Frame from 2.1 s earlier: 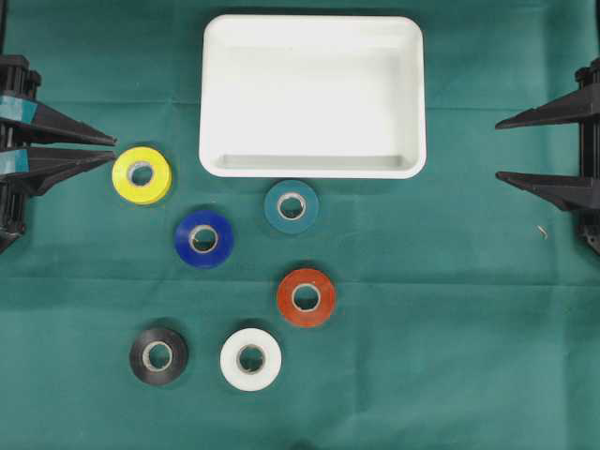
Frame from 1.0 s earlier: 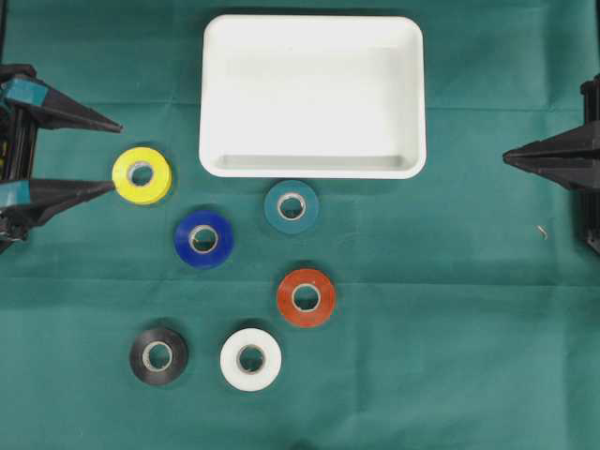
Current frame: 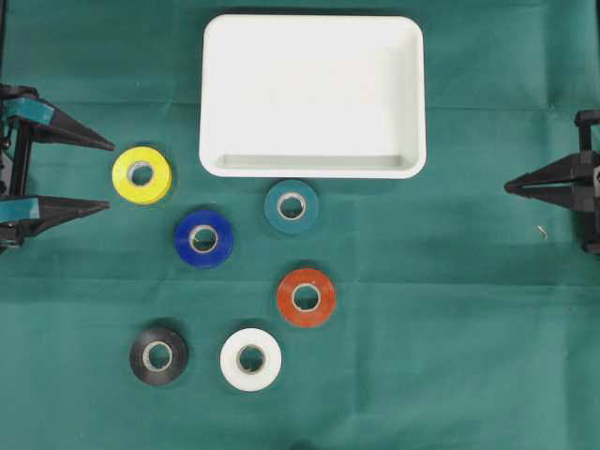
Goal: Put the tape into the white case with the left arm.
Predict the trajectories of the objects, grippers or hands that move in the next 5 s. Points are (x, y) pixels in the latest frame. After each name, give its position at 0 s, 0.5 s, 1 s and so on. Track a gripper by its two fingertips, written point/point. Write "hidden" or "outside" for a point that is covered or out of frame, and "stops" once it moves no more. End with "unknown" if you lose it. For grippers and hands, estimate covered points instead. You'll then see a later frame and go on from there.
yellow tape roll: (142, 175) (142, 175) (142, 175) (142, 175) (142, 175) (142, 175) (142, 175) (147, 173) (148, 170) (141, 158) (164, 127)
robot's left gripper: (109, 139)/(101, 214) (109, 145)/(101, 218) (124, 146)/(121, 215) (126, 146)/(123, 215) (132, 153)/(130, 219) (136, 156)/(138, 217) (143, 162)/(148, 219) (155, 174)/(159, 210) (155, 182)/(156, 197) (143, 170)/(144, 185) (167, 142)/(171, 157)

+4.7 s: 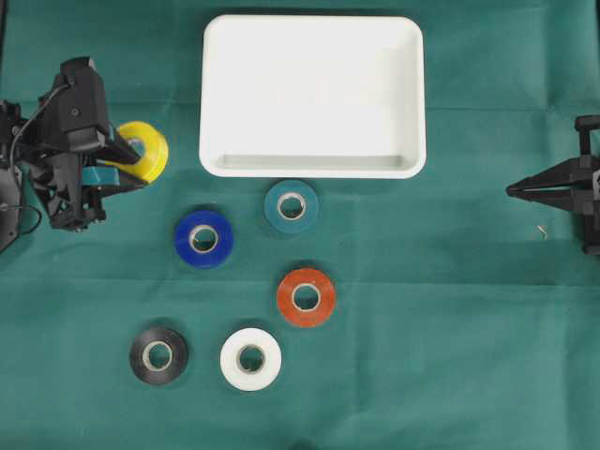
yellow tape roll: (139, 152) (181, 111) (227, 90) (274, 69) (303, 61) (304, 67) stops
robot's left gripper: (141, 165)/(143, 181) (187, 123)/(192, 137) (246, 91)/(250, 106) (298, 68)/(303, 82) (309, 64)/(314, 78) (299, 48)/(314, 99) (264, 59)/(277, 115) (196, 96)/(205, 154) (150, 120)/(155, 178) (135, 130)/(138, 189) (136, 131)/(139, 190)

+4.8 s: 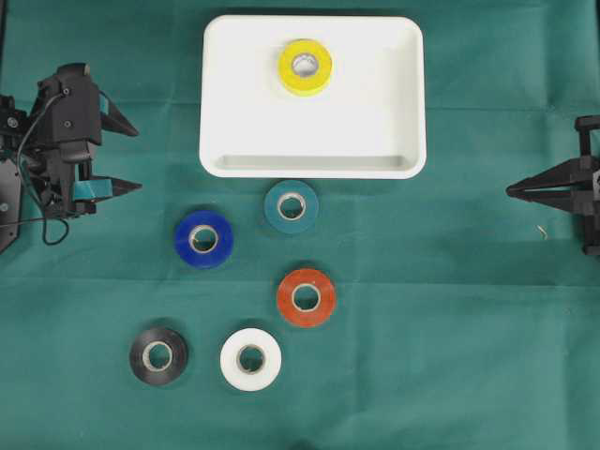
red tape roll: (306, 297) (306, 297) (306, 297) (306, 297) (306, 297) (306, 297) (305, 295) (301, 298) (296, 289) (291, 239) (277, 167)
robot's left gripper: (135, 130)/(138, 189) (151, 139)/(149, 201) (216, 176)/(208, 235) (274, 226)/(260, 285) (312, 248)/(297, 305) (322, 253)/(308, 308) (315, 265)/(311, 281) (315, 271)/(311, 287) (307, 273)/(302, 290) (302, 212)/(300, 228) (283, 142)/(283, 158)

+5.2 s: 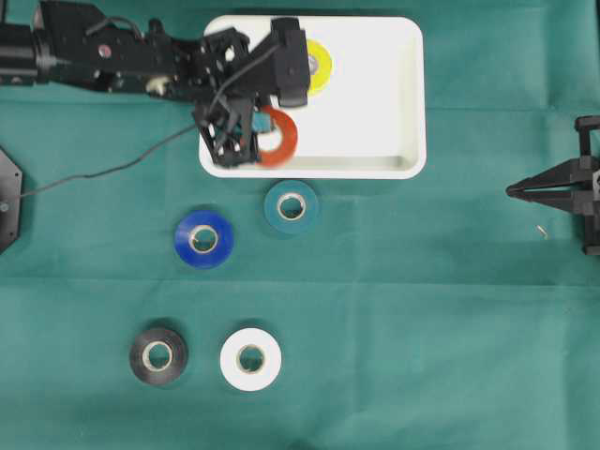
red tape roll: (269, 138) (254, 83) (250, 74) (251, 77) stops
robot's left gripper: (273, 111)/(275, 127) (255, 54)/(258, 69) (251, 42)/(254, 57) (241, 25)/(252, 80) (228, 45)/(235, 104) (204, 95)/(204, 157) (163, 123)/(161, 186) (125, 129)/(123, 194) (124, 134)/(122, 198) (138, 157)/(130, 222) (160, 209)/(142, 270)

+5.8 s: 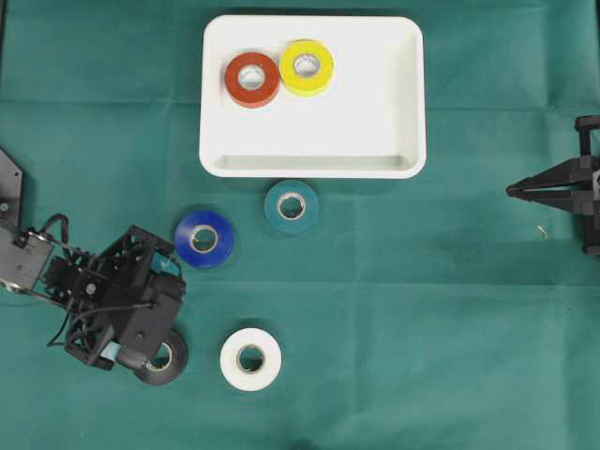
black tape roll: (158, 356) (158, 356) (158, 356) (159, 351) (160, 351) (169, 335) (190, 281) (211, 228) (230, 171) (242, 139) (249, 128)
robot's left gripper: (184, 293)/(155, 347) (192, 309)/(162, 361) (190, 308)/(163, 360) (184, 323)/(173, 345) (183, 331)/(176, 344) (180, 343)/(172, 357) (198, 305)/(192, 320) (220, 223)/(217, 238) (239, 137)/(239, 152) (253, 103)/(253, 118) (253, 100)/(253, 114)

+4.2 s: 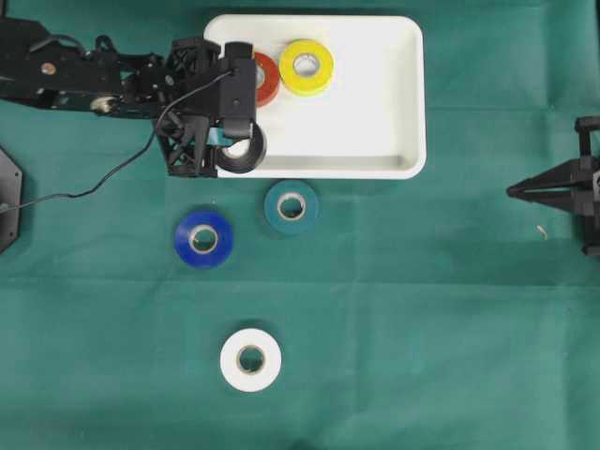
black tape roll: (238, 146) (245, 133) (251, 128) stops
robot's left gripper: (245, 120)/(244, 134) (253, 101)/(253, 116) (253, 94)/(252, 117) (242, 79)/(242, 139) (208, 107)/(207, 170) (169, 129)/(166, 195) (136, 136)/(132, 202) (119, 136)/(115, 202) (118, 136)/(115, 202) (130, 141)/(125, 208) (177, 161)/(168, 224)

